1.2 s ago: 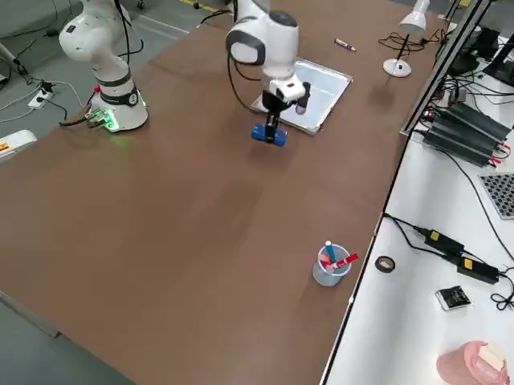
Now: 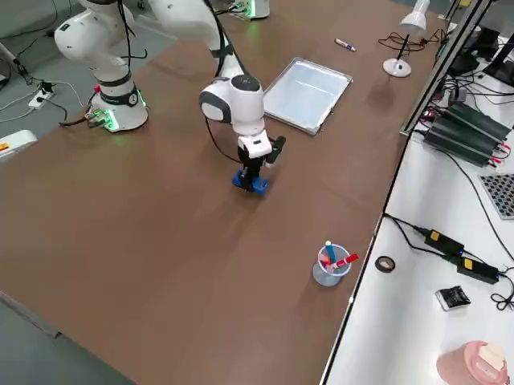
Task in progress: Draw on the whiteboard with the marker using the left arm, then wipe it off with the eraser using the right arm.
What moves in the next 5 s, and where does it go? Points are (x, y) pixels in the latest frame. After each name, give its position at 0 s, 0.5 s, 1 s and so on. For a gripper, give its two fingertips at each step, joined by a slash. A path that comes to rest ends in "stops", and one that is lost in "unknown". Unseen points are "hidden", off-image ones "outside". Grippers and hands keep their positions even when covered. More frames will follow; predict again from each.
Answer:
robot's right gripper: (251, 190)/(257, 179) (249, 195)/(255, 185) (249, 195)/(256, 184) (248, 196)/(257, 182) (247, 196)/(259, 179) (252, 190)/(265, 173) (254, 163)/(268, 147) (253, 117)/(270, 104) (260, 78)/(278, 66) (260, 63)/(279, 50) (248, 55)/(270, 41)

